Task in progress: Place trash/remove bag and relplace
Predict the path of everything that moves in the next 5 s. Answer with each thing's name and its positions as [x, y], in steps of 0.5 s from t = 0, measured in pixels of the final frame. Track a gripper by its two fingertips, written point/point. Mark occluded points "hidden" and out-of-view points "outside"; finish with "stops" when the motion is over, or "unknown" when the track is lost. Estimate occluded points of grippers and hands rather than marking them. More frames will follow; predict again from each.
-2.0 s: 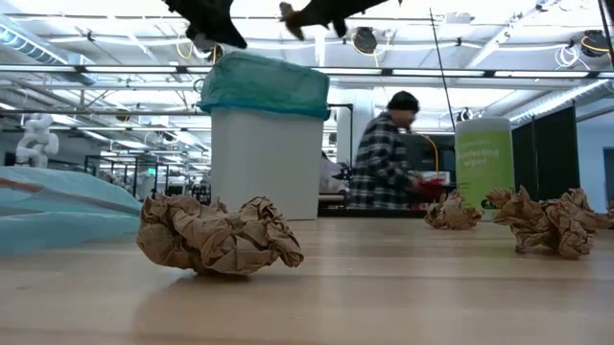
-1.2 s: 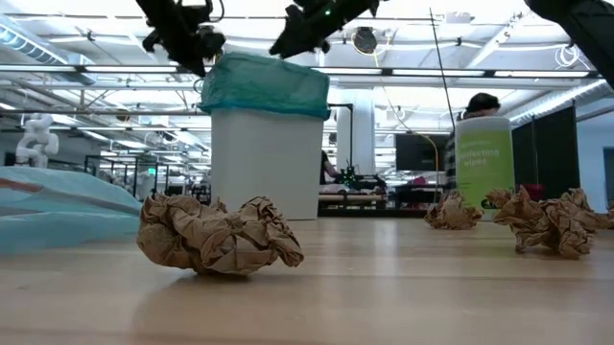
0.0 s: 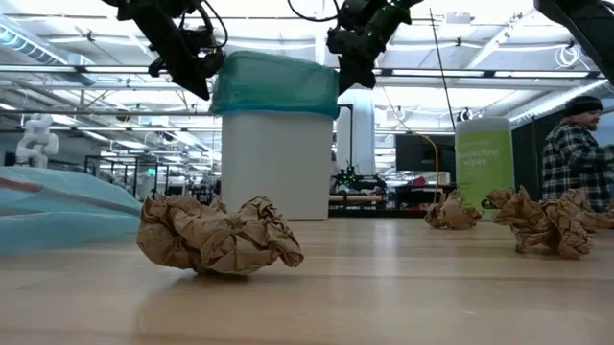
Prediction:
white trash bin with green liner: [275, 136] [286, 133] [299, 133] [308, 131] [315, 125] [324, 120] [325, 119] [325, 119] [325, 119] [325, 119] [313, 119]
robot's left gripper: [212, 101]/[212, 101] [215, 101]/[215, 101] [233, 105]/[233, 105] [243, 113]/[243, 113] [250, 111]/[250, 111] [250, 114]/[250, 114] [246, 104]/[246, 104] [233, 68]/[233, 68] [239, 13]/[239, 13] [247, 28]/[247, 28] [249, 32]/[249, 32]
robot's right gripper: [333, 94]/[333, 94] [347, 88]/[347, 88] [361, 86]/[361, 86] [344, 101]/[344, 101] [355, 101]/[355, 101] [350, 96]/[350, 96] [368, 80]/[368, 80] [404, 75]/[404, 75] [455, 131]/[456, 132] [460, 177]/[473, 180] [463, 216]/[481, 216]

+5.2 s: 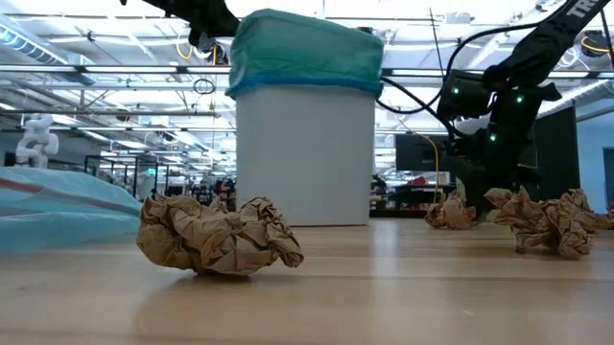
crumpled brown paper ball: [451, 212] [451, 212] [451, 212] [451, 212] [451, 212] [451, 212] [451, 212] [450, 213] [442, 211] [433, 209] [433, 210]
robot's left gripper: [248, 34]/[249, 34] [250, 31]/[250, 31] [251, 25]/[251, 25] [252, 28]/[252, 28] [251, 30]/[251, 30] [251, 30]/[251, 30] [251, 30]/[251, 30] [250, 34]/[250, 34] [246, 46]/[246, 46] [248, 47]/[248, 47] [251, 43]/[251, 43]
robot's right gripper: [469, 219]/[475, 219] [451, 163]/[451, 163] [408, 11]/[408, 11] [333, 1]/[334, 5] outside/[334, 2] [435, 36]/[431, 54] [462, 135]/[466, 148] [450, 184]/[463, 191] [448, 227]/[456, 225] [452, 197]/[452, 197] [441, 185]/[445, 185]

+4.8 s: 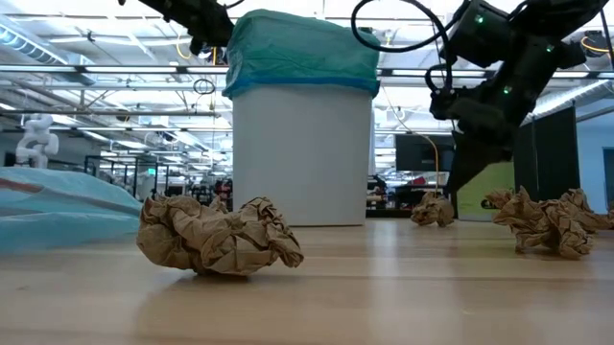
crumpled brown paper ball: [433, 210] [433, 210] [433, 210] [433, 171] [434, 129] [435, 101] hidden hidden hidden hidden hidden
robot's left gripper: [249, 46]/[249, 46] [253, 43]/[253, 43] [253, 43]/[253, 43] outside outside outside [244, 14]/[244, 14] [242, 23]/[242, 23] outside outside [259, 62]/[241, 50]
robot's right gripper: [448, 189]/[449, 190] [438, 185]/[446, 185] [434, 199]/[445, 195] [427, 220]/[430, 219] [423, 179]/[423, 179] [420, 51]/[420, 51] outside [310, 14]/[315, 18] [325, 3]/[332, 11] outside [397, 46]/[387, 65]

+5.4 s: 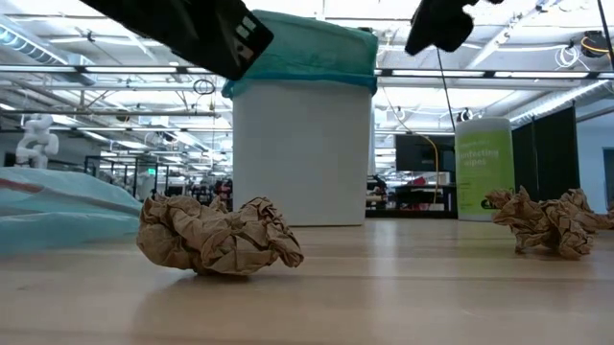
large crumpled brown paper: [217, 236] [241, 237] [266, 239] [291, 241] stops
robot's left gripper: [227, 71]/[188, 49] [237, 108]/[197, 88] [196, 238]/[150, 229] [218, 197]/[176, 177] [276, 172]/[260, 140] [285, 170]/[270, 133] [286, 188]/[275, 152] [274, 217]/[262, 181] [287, 216]/[277, 180] [284, 218]/[272, 181] [292, 240]/[281, 204]
robot's right gripper: [432, 19]/[411, 51] outside/[426, 14] outside/[428, 18] outside/[428, 18] outside/[428, 18] outside/[429, 18] outside/[443, 5] outside/[441, 23] stops

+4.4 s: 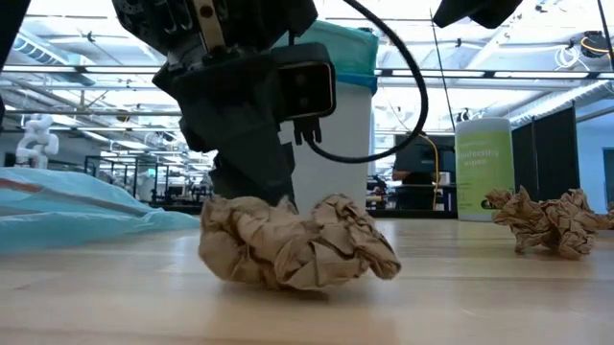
large crumpled brown paper: [295, 242] [295, 241] [298, 240] [285, 234] hidden hidden hidden hidden hidden hidden hidden
robot's left gripper: [286, 222]/[275, 188] [291, 216]/[279, 178] [309, 251]/[302, 227] [308, 246]/[308, 246] [323, 139]/[323, 139] [330, 4]/[330, 4] outside [300, 9]/[300, 9] [306, 28]/[309, 25] [309, 7]/[314, 1] [309, 2]/outside
robot's right gripper: outside/[441, 23] outside/[441, 22] outside/[441, 22] outside/[440, 22] outside/[440, 22] outside/[439, 22] outside/[435, 23] outside/[426, 32] [495, 51]/[471, 78] [538, 137]/[512, 155] [526, 197]/[508, 205]

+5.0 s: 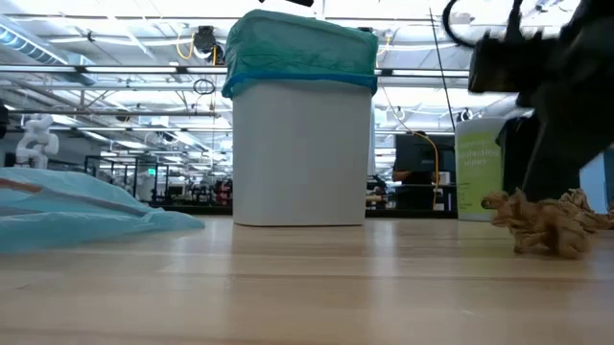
white trash bin with green liner: [301, 119] [301, 119] [301, 119] [301, 119] [301, 119] [301, 119] [301, 119] [294, 114] [285, 109] stops
crumpled brown paper wad: [537, 225] [519, 225] [494, 137] hidden hidden hidden hidden hidden hidden hidden hidden
robot's left gripper: [309, 2]/outside outside outside outside outside outside [302, 4]/outside [302, 41]/[302, 41] outside outside outside
robot's right gripper: [526, 197]/[508, 205] [515, 250]/[512, 249] [482, 163]/[482, 163] outside outside [343, 12]/[344, 14] [346, 14]/[353, 29] [448, 60]/[448, 61] [513, 119]/[513, 119] [561, 148]/[555, 149] [563, 184]/[562, 180]

